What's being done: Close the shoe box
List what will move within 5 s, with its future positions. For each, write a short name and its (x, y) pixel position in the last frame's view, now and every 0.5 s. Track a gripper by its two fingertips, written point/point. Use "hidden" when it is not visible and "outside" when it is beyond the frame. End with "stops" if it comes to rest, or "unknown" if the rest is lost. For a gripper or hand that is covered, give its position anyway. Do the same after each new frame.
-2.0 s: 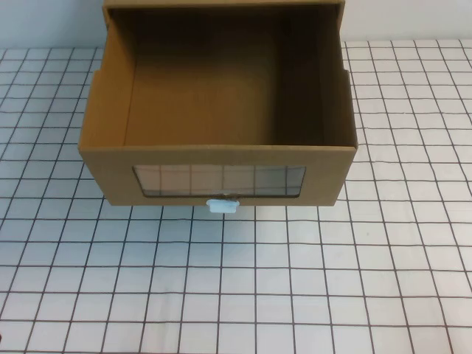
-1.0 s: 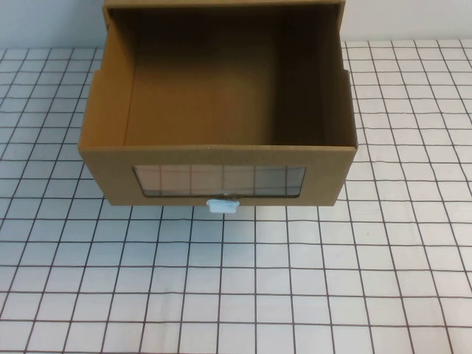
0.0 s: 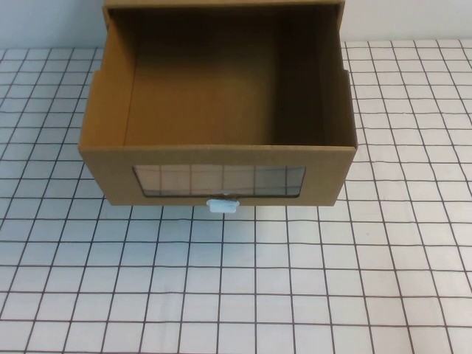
brown cardboard shoe box drawer: (218, 108) (218, 108) (218, 108) (218, 108) (218, 108) (218, 108) (218, 108) (219, 109) (220, 112) (222, 98) (224, 80)
robot's right gripper: outside outside outside outside outside outside (353, 135)/(353, 135) (245, 266)/(245, 266) (158, 290)/(158, 290) (158, 213)/(158, 213) (172, 126)/(172, 126)

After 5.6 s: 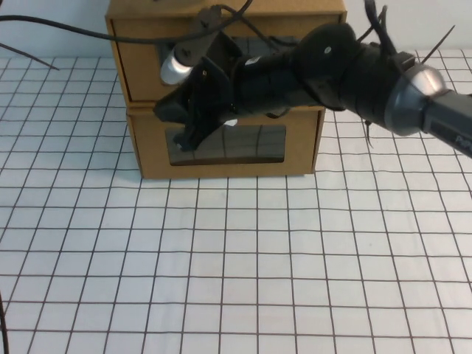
brown cardboard shoe box drawer: (226, 59) (225, 52) stops
robot's left gripper: outside outside outside outside (21, 278)/(21, 278) (21, 279)/(21, 279) outside outside outside stops
robot's right gripper: (166, 112)/(166, 112) (160, 93)/(160, 93) (343, 37)/(343, 36) outside outside outside outside outside outside outside outside

